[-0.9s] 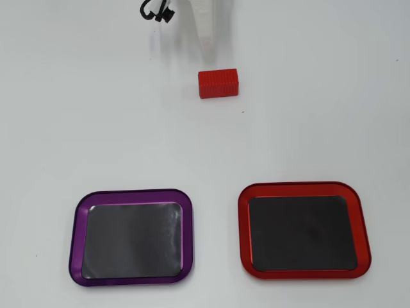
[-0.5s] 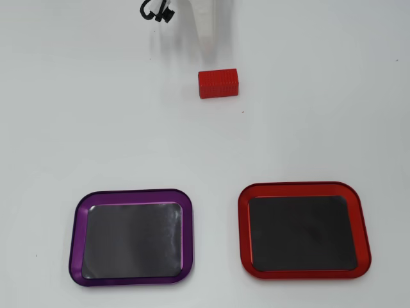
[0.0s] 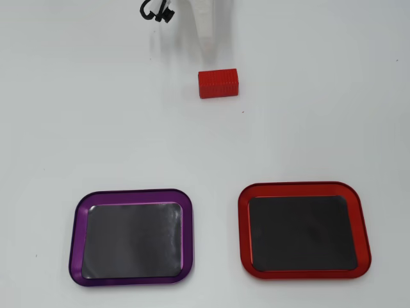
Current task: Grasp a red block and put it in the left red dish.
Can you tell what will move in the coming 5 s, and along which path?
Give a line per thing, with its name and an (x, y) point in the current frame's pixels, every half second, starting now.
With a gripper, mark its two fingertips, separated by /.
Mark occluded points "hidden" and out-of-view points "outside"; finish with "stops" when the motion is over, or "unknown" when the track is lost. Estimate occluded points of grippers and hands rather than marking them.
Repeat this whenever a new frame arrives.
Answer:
red block: (218, 83) (218, 83) (218, 83) (218, 83) (218, 83) (215, 80) (233, 55) (286, 28) (316, 150) (331, 201) (310, 223)
white robot gripper: (206, 50)/(206, 51) (207, 33)/(207, 36) (205, 53)/(205, 65) (207, 65)/(207, 93) (223, 73)/(227, 112) (228, 73)/(231, 98) (251, 49)/(257, 66) (308, 19)/(318, 31) (338, 141)/(348, 158) (349, 191)/(361, 211) (322, 200)/(337, 218)

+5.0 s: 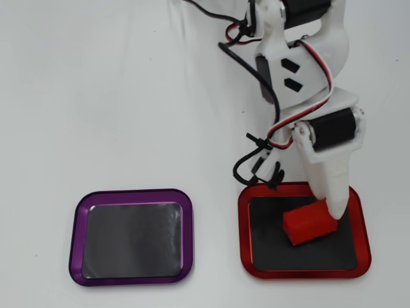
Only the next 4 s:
white robot gripper: (322, 200)/(337, 218) (321, 120)/(355, 138) outside outside outside (201, 51)/(201, 54) stops

